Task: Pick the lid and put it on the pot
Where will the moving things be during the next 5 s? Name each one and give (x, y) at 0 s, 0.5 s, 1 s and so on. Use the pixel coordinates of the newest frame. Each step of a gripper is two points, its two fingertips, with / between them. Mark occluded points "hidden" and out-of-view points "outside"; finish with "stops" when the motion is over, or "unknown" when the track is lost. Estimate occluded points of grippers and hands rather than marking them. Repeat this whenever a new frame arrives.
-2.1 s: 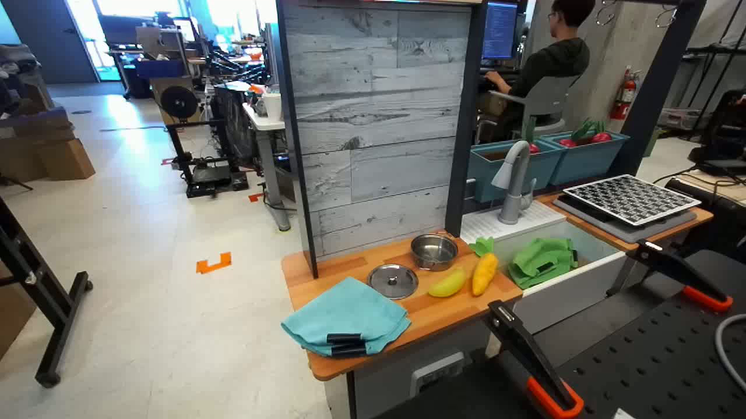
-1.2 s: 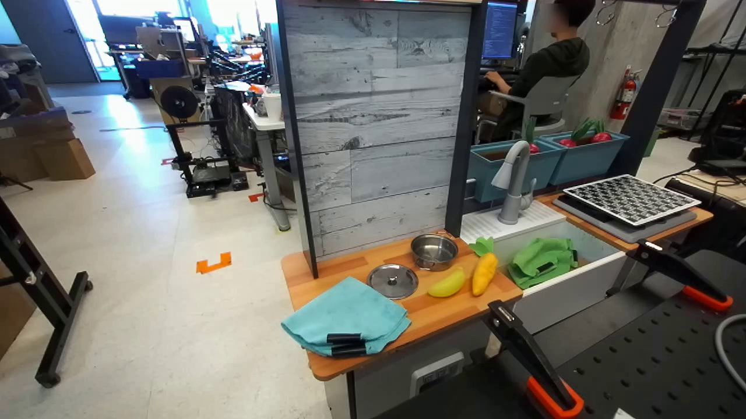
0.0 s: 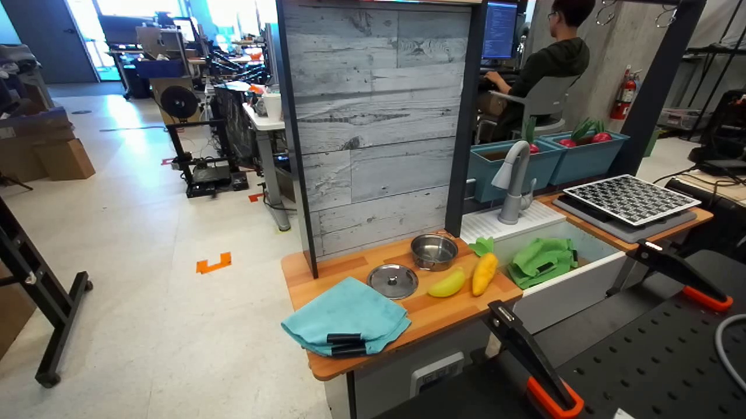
gripper: outside outside (594, 17)/outside (523, 103)/(463, 101) (487, 160)/(432, 164) (460, 202)/(410, 212) (439, 232)/(391, 245) (428, 244)/(382, 258) (420, 256)/(376, 270) (415, 262)/(373, 276) (411, 267)/(370, 281)

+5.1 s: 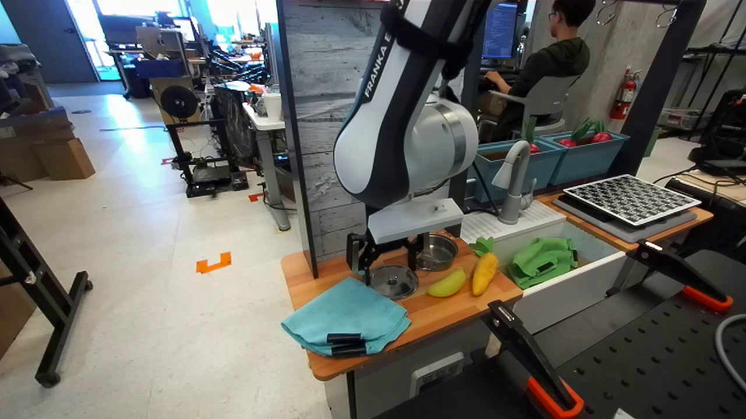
round metal lid: (393, 282) (393, 282) (387, 283) (384, 279) (385, 264) (398, 250) (412, 245) (423, 243) (431, 244) stops
gripper: (410, 268)/(369, 281) (404, 274)/(371, 284) (391, 278)/(381, 281) (388, 275)/(380, 278) (390, 258)/(381, 261) (403, 246)/(394, 248) (418, 243)/(409, 245) (428, 241)/(419, 242) (437, 241)/(428, 241) stops

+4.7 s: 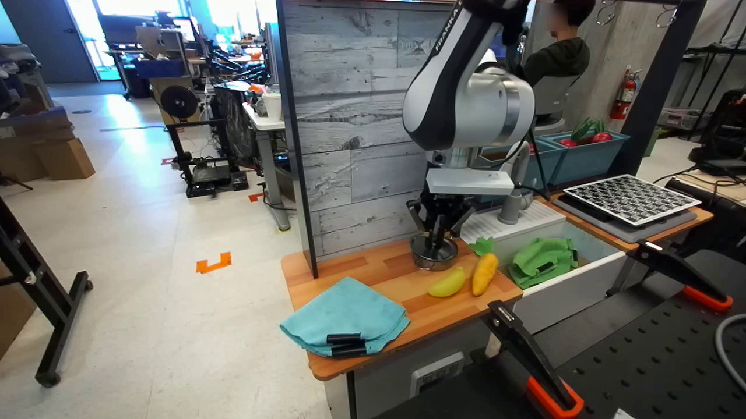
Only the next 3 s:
gripper: (438, 245)/(430, 245) (438, 246)/(429, 247) (441, 245)/(432, 245) (449, 245)/(427, 246) (458, 239)/(418, 240) (456, 237)/(415, 239) (464, 218)/(421, 225)

